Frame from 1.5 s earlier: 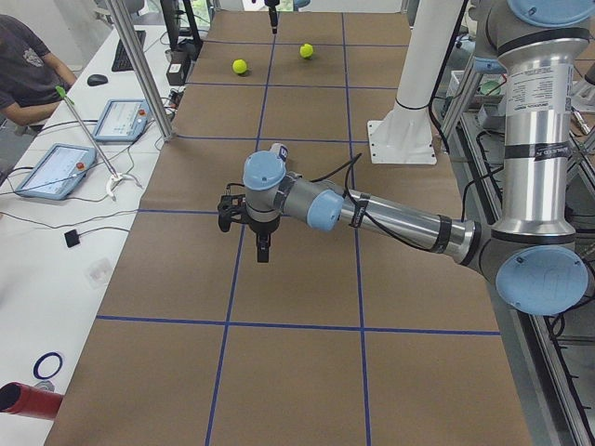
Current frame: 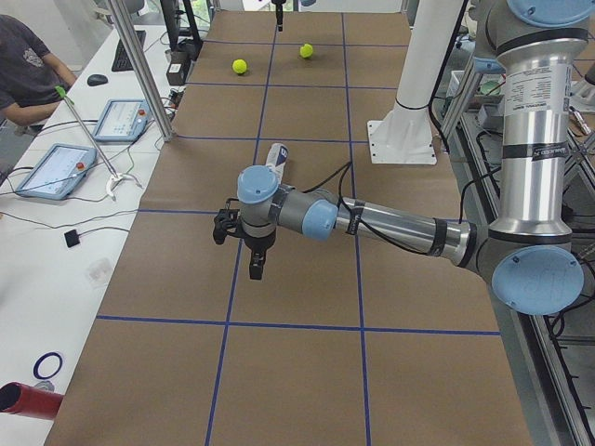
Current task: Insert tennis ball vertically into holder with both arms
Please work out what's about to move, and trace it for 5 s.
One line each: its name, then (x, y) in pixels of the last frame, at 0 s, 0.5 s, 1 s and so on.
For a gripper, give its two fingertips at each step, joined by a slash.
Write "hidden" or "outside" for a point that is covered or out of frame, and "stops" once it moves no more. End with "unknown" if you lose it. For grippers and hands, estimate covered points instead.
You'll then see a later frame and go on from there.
robot's left gripper: (258, 277)/(263, 248) (249, 248)/(258, 222) (243, 195)/(257, 174) (250, 158)/(268, 143) (255, 146)/(274, 137) (258, 142)/(280, 138) (262, 143)/(284, 143) (262, 141)/(283, 141) (267, 145)/(289, 145) stops

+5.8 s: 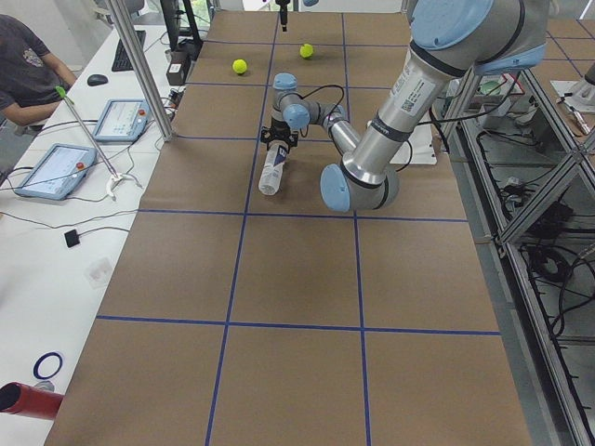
clear tennis ball can: (273, 168) (267, 152) (261, 135) (261, 124) (268, 118) (274, 111) (279, 107) stops
robot's left gripper: (268, 150)/(288, 153) (267, 147)/(284, 150) (251, 119)/(268, 121) (250, 91)/(267, 89) (261, 86)/(277, 83) (268, 91)/(283, 85) (272, 88)/(287, 81) stops
robot's right gripper: (285, 30)/(286, 23) (285, 30)/(286, 22) (284, 30)/(285, 22) (283, 29)/(283, 22) (281, 29)/(280, 22) (281, 29)/(280, 23) (293, 36)/(292, 29) (304, 43)/(302, 35) (307, 48)/(305, 39) (308, 51)/(306, 42) (308, 55)/(306, 47)

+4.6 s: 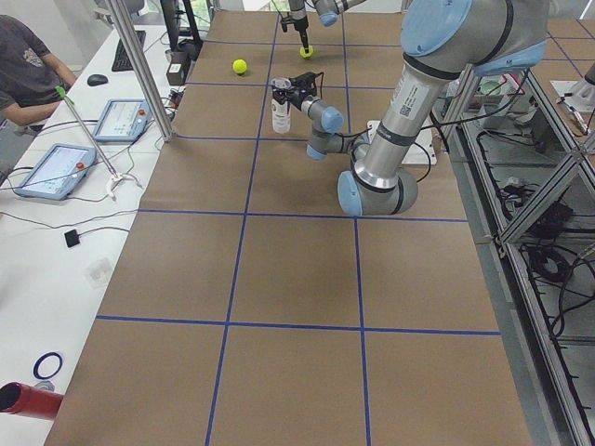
clear tennis ball can: (281, 106) (282, 108) (283, 110) (284, 112) (286, 112) (288, 113) stops
yellow tennis ball: (306, 51) (297, 51) (288, 52) (278, 52) (272, 52) (268, 54) (270, 63) (275, 73) (281, 80) (287, 83) (291, 85)
robot's left gripper: (273, 86)/(288, 80) (273, 87)/(288, 81) (273, 88)/(288, 82) (276, 93)/(291, 87) (278, 94)/(293, 87) (280, 95)/(295, 88) stops
robot's right gripper: (308, 52)/(306, 43) (308, 55)/(306, 47) (304, 55)/(302, 49) (280, 57)/(280, 51) (266, 55)/(270, 52) (264, 57)/(270, 54) (266, 66)/(273, 65) (271, 78)/(278, 76) (278, 87)/(285, 84) (285, 89)/(291, 86) (287, 90)/(293, 87)

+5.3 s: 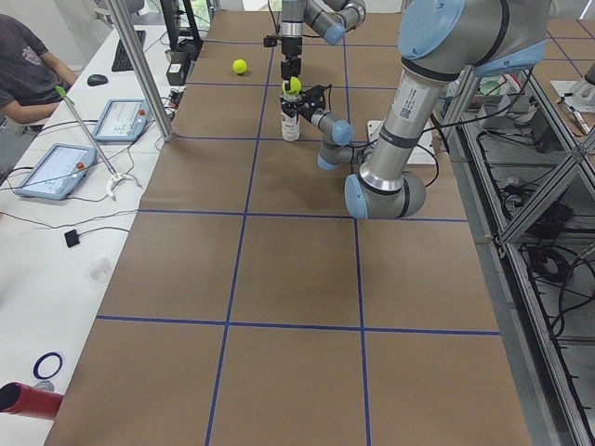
yellow tennis ball: (292, 85) (291, 113) (290, 131) stops
yellow tennis ball: (240, 66) (240, 66) (240, 66) (240, 66) (240, 66) (240, 66) (242, 65) (251, 57) (261, 50) (273, 62) (286, 75)
robot's right gripper: (288, 91)/(294, 88) (286, 90)/(295, 86) (285, 85)/(294, 82) (265, 65)/(272, 59) (243, 59)/(248, 49) (233, 64)/(239, 54) (235, 71)/(241, 62) (235, 67)/(240, 60) (253, 55)/(261, 50) (280, 75)/(288, 70) (288, 87)/(296, 82)

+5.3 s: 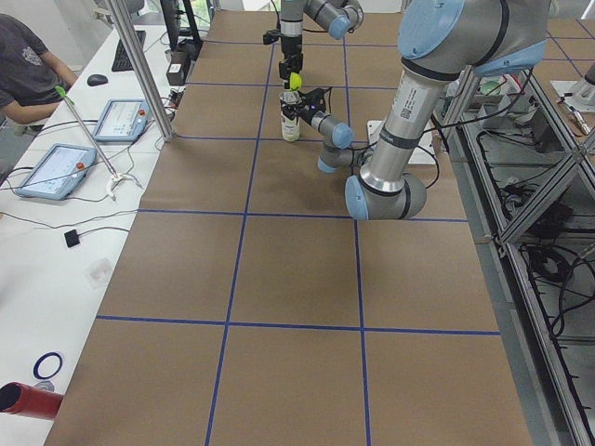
yellow tennis ball: (293, 82) (291, 89) (289, 98) (290, 110) (290, 117) stops
robot's left gripper: (282, 101)/(297, 93) (282, 101)/(297, 93) (282, 101)/(297, 93) (282, 101)/(297, 93) (280, 101)/(297, 91) (278, 105)/(297, 95) (256, 124)/(273, 109) (229, 154)/(243, 136) (199, 195)/(209, 173) (184, 231)/(195, 210) (197, 259)/(208, 234)
robot's right gripper: (287, 89)/(295, 84) (284, 93)/(292, 88) (284, 94)/(294, 87) (285, 93)/(295, 86) (281, 87)/(292, 80) (277, 76)/(286, 69) (270, 62)/(278, 54) (267, 55)/(274, 47) (262, 50)/(268, 41) (256, 43)/(260, 34) (260, 36)/(263, 28)

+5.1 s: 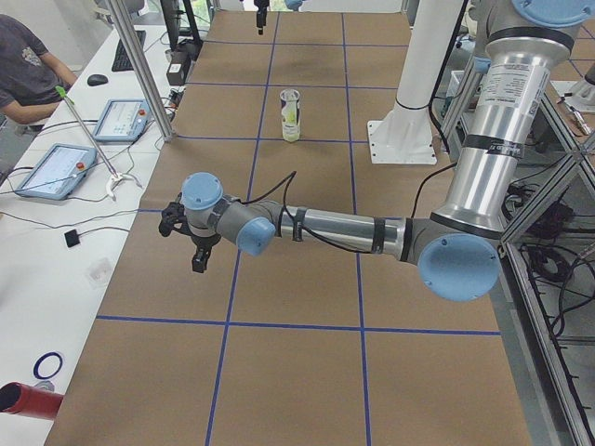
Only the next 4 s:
robot's left gripper: (203, 267)/(213, 240) (215, 293)/(220, 263) (223, 287)/(223, 257) (230, 288)/(230, 258) (244, 297)/(249, 266) (255, 317)/(262, 286) (255, 321)/(259, 288) stops
robot's right gripper: (261, 34)/(264, 25) (267, 29)/(269, 21) (269, 28)/(271, 20) (269, 26)/(271, 18) (270, 26)/(271, 18) (272, 26)/(273, 18) (273, 25)/(273, 18) (273, 25)/(274, 17) (274, 20)/(274, 12)

